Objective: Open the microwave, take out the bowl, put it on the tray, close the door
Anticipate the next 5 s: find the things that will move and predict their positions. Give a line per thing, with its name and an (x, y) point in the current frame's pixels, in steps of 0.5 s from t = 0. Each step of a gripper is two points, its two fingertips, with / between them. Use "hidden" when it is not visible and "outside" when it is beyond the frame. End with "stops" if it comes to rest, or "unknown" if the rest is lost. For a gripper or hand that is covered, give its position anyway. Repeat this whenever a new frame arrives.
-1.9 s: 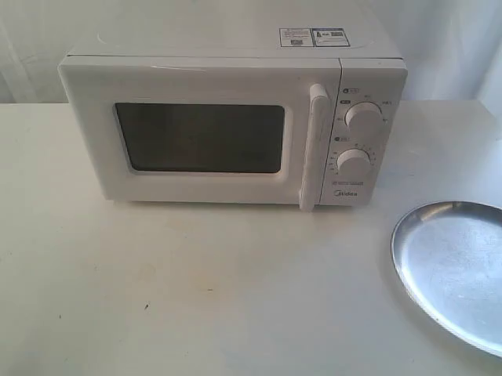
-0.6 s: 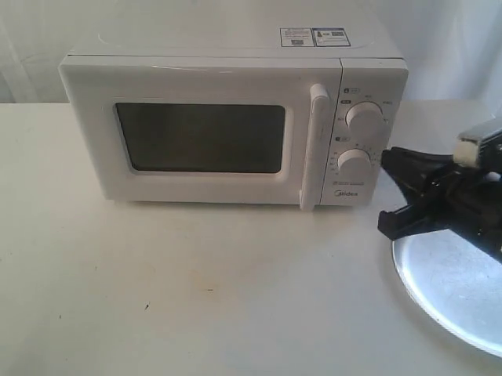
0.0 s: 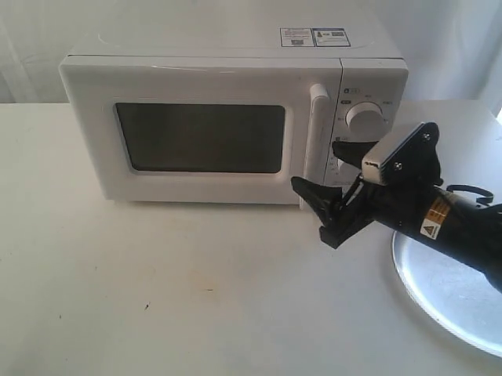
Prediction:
white microwave door: (204, 132) (204, 132) (202, 132) (201, 132) (201, 132) (199, 136) (184, 167) (81, 216) (43, 223) stops
robot's right gripper: (303, 178)/(341, 145) (308, 169)/(321, 158) (300, 168)/(310, 160) (294, 167)/(306, 159) (294, 166)/(306, 158) (295, 167)/(308, 159) (259, 234)/(270, 216) outside (258, 136)/(258, 136) (185, 143)/(215, 100) (209, 156)/(214, 149)

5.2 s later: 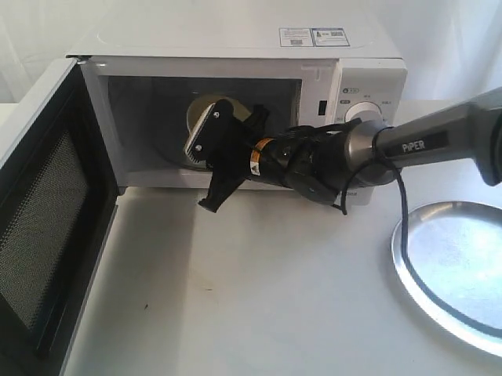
white microwave door: (39, 222) (39, 222) (39, 222) (39, 222) (39, 222) (39, 222) (41, 223) (50, 225) (120, 223) (181, 171) (203, 133)
cream bowl: (221, 125) (316, 203) (377, 232) (414, 230) (444, 229) (442, 233) (440, 237) hidden hidden hidden (440, 237)
robot's right gripper: (210, 149)/(211, 147) (263, 233)/(264, 229) (457, 262)/(459, 259) (417, 239)/(420, 235) (393, 238)/(409, 214) (256, 204)/(275, 181) (90, 103)/(91, 103) outside (34, 78)/(34, 78) (192, 148)/(192, 148) (285, 117)/(285, 117)

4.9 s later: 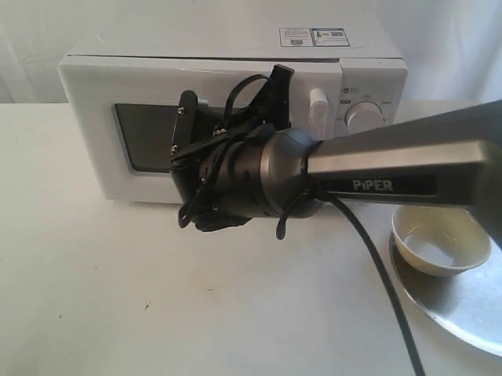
robot's right gripper: (285, 118)/(285, 118) (286, 112)/(286, 112) (235, 116)/(235, 116) (296, 163)/(296, 163) (351, 206)/(352, 206) (358, 218)/(358, 218) (364, 207)/(364, 207) outside outside stops

